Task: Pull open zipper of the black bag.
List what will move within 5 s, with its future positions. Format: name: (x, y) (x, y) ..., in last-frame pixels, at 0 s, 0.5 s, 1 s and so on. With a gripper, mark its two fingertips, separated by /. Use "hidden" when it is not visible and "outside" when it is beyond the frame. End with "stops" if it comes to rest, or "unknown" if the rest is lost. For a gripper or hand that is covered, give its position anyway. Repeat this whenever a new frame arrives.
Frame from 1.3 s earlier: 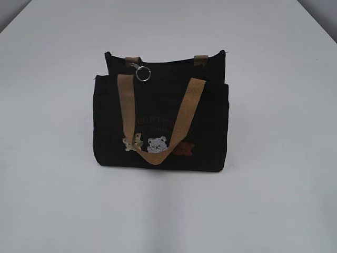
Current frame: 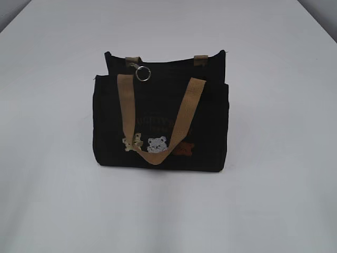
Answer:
metal ring zipper pull: (141, 72) (141, 72) (141, 72) (142, 74) (142, 74) (178, 66) (205, 71) (210, 75) stops
robot's left gripper: outside (57, 81)/(69, 91) (98, 94)/(108, 108) (116, 109)/(118, 111) (116, 109)/(118, 111) (116, 109)/(118, 111) (103, 119)/(111, 122) (7, 115)/(18, 115) outside stops
robot's right gripper: outside outside outside (323, 112)/outside (164, 67)/(171, 52) (158, 66)/(158, 66) (225, 78)/(238, 76) outside outside stops

